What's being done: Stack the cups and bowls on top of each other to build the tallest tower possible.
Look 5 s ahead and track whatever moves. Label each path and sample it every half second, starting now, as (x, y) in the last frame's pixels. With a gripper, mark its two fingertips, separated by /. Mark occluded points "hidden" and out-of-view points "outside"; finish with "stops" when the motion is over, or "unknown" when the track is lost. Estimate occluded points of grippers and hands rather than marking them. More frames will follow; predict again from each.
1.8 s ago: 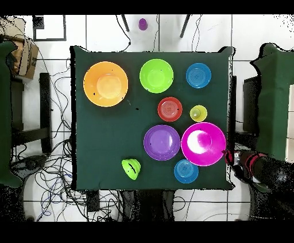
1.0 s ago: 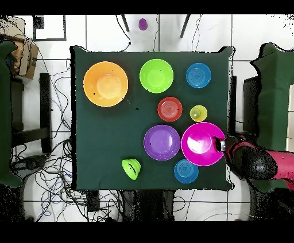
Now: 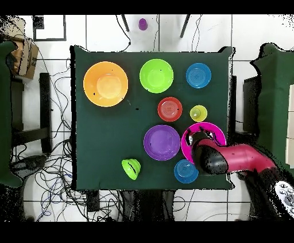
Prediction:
large magenta bowl: (204, 144) (198, 132) (199, 137) (199, 138) (199, 138) (200, 139) (205, 129) (217, 123) (220, 122) stops
purple bowl: (162, 143) (160, 143) (159, 144) (164, 147) (164, 148) (171, 146) (174, 134) (180, 130) (181, 130) (181, 130) (183, 137)
yellow cup: (198, 113) (195, 103) (192, 94) (197, 95) (202, 96) stops
small red bowl: (170, 109) (170, 109) (170, 109) (170, 109) (170, 109) (170, 109) (169, 106) (169, 102) stops
gripper: (189, 128)/(198, 127) (169, 134)/(178, 133) (174, 141)/(183, 141) (177, 145)/(185, 145) (177, 146)/(186, 145) (178, 144)/(186, 144) (183, 126)/(191, 127) (198, 116)/(206, 119) (189, 115)/(199, 116) (190, 143)/(198, 146) (187, 145)/(195, 148)

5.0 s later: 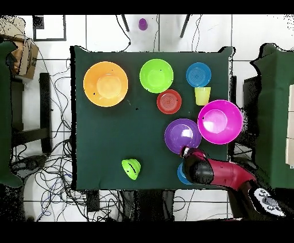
gripper: (187, 145)/(195, 148) (181, 137)/(189, 140) (181, 133)/(189, 135) (187, 133)/(195, 136) (193, 134)/(202, 136) (188, 134)/(197, 136) (182, 135)/(191, 136) (177, 137)/(186, 138) (171, 137)/(180, 138) (165, 136)/(173, 136) (162, 136)/(170, 136)

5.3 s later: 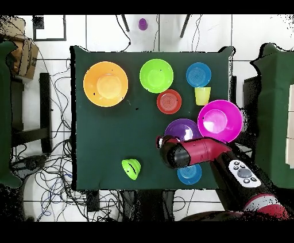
gripper: (162, 136)/(170, 136) (165, 138)/(173, 138) (165, 139)/(173, 139) (164, 139)/(172, 139) (164, 140)/(173, 140) stops

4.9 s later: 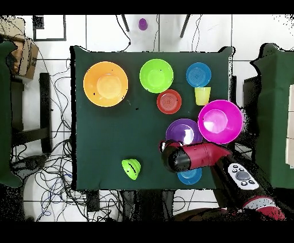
purple bowl: (184, 137) (187, 137) (188, 137) (190, 138) (194, 141) (188, 139) (182, 140) (182, 142) (186, 142) (194, 144) (202, 144)
gripper: (166, 141)/(174, 141) (170, 140)/(170, 140) (170, 140)/(170, 140) (172, 138)/(172, 138) (178, 136)/(178, 136) (176, 135)/(176, 135) (163, 138)/(163, 138) (163, 140)/(163, 140) (167, 140)/(167, 140) (176, 140)/(176, 140) (185, 140)/(185, 140)

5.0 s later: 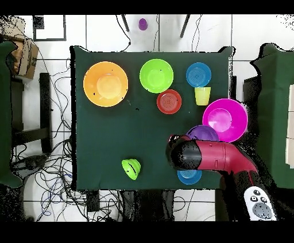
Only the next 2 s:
purple bowl: (202, 144) (201, 143) (199, 142) (186, 142) (157, 140)
gripper: (185, 139)/(185, 139) (184, 137)/(184, 137) (183, 137)/(183, 137) (169, 137)/(169, 137) (136, 137)/(136, 137)

